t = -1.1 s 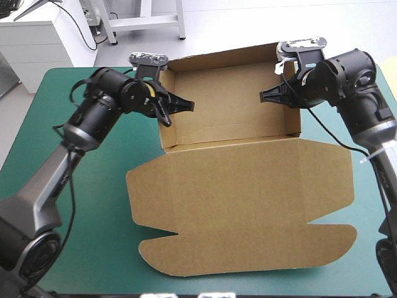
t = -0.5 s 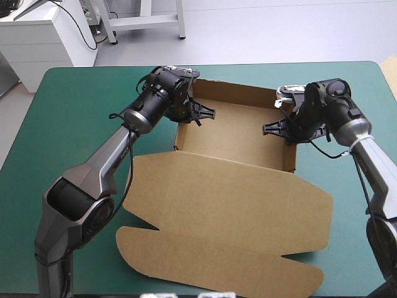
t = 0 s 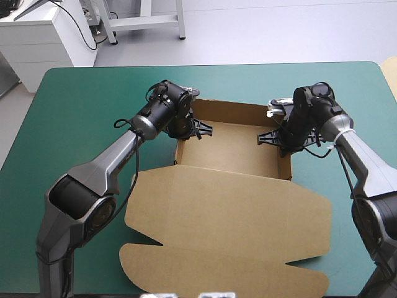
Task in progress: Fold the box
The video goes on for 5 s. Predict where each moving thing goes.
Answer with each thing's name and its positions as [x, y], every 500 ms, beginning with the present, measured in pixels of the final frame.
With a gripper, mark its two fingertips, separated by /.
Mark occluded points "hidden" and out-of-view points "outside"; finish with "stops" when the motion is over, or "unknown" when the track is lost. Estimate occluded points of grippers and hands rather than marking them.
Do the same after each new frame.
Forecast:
brown cardboard box: [231, 205] [236, 206] [236, 207] [237, 208] [237, 207] [237, 207] [237, 207] [237, 207] [246, 196] [309, 130] [363, 152]
left gripper: [182, 138]/[186, 139] [184, 143]/[188, 144] [184, 147]/[188, 147] [179, 145]/[191, 146] [163, 130]/[186, 129] [136, 143]/[158, 147] [102, 202]/[116, 224] [85, 235]/[95, 266] stops
right gripper: [281, 155]/[285, 155] [283, 155]/[287, 155] [279, 153]/[291, 153] [272, 151]/[295, 151] [269, 141]/[301, 142] [272, 134]/[304, 134] [271, 145]/[300, 145] [274, 154]/[294, 154] [294, 149]/[298, 149] [369, 93]/[373, 94] outside

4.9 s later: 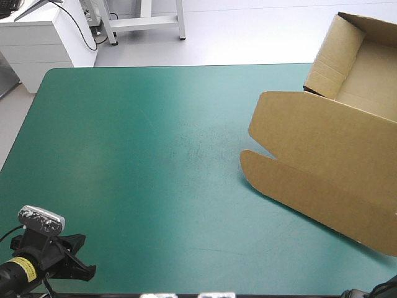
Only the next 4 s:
brown cardboard box: [363, 144] [363, 171] stops
left gripper: [85, 235]/[96, 266] [83, 240]/[95, 270] [85, 241]/[96, 271] [88, 235]/[98, 266] [91, 229]/[99, 265] [92, 229]/[97, 276] [86, 239]/[91, 296] stops
right gripper: outside outside outside outside [321, 137]/[354, 125] [311, 210]/[328, 173] [318, 268]/[337, 216] [318, 274]/[338, 222] [318, 274]/[337, 222]

